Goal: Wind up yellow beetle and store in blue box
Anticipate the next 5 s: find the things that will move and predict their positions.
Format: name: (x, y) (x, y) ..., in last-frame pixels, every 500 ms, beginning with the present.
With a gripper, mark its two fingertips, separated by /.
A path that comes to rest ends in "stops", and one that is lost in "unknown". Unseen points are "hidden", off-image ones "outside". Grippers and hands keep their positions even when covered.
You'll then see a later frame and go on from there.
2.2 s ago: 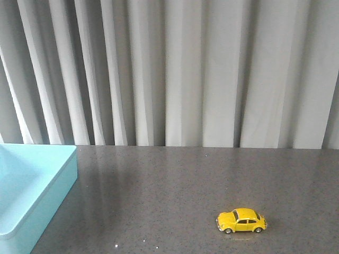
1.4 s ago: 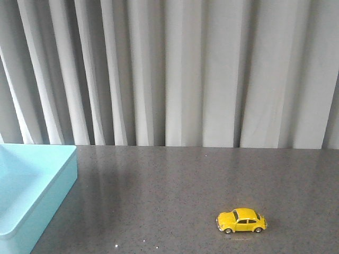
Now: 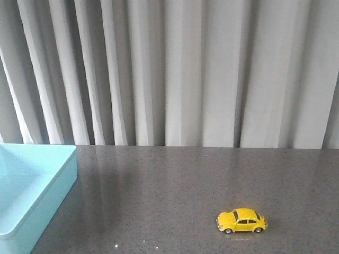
yellow toy beetle car: (242, 221) (242, 221) (242, 221) (242, 221) (242, 221) (242, 221) (241, 220) (239, 220) (249, 221) (278, 220) (306, 220)
robot's right gripper: outside outside outside outside (308, 236)/outside (257, 202)/(283, 204) (237, 207)/(260, 209) (236, 214)/(259, 217) (244, 216)/(267, 219) (290, 212)/(314, 220) (308, 211)/(332, 218)

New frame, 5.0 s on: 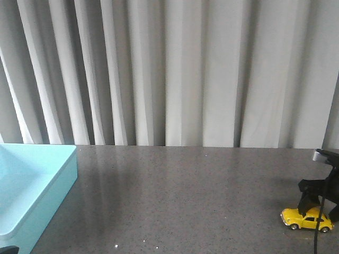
yellow toy beetle car: (307, 220) (238, 215) (113, 207) (90, 204) (90, 204) (90, 204) (90, 204) (90, 204) (90, 202) (50, 162) (23, 170)
robot's left gripper: outside outside outside outside (35, 190)/(53, 211) (84, 191)/(92, 209) (93, 191)/(99, 206) (89, 200)/(96, 214) (96, 197)/(102, 206) (70, 149)/(82, 156) (2, 158)/(19, 160)
robot's right gripper: (308, 211)/(332, 218) (322, 169)/outside (324, 193)/outside outside outside stops

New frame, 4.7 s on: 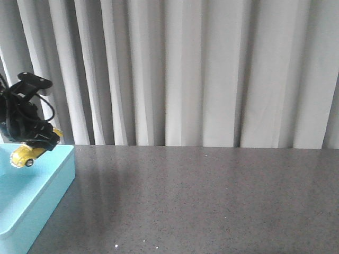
yellow toy beetle car: (36, 147) (16, 183) (12, 203) (14, 207) stops
robot's left gripper: (39, 141)/(53, 147) outside/(16, 178) (7, 199)/(22, 200) (3, 196)/(25, 197) outside/(11, 149) outside outside outside outside outside outside

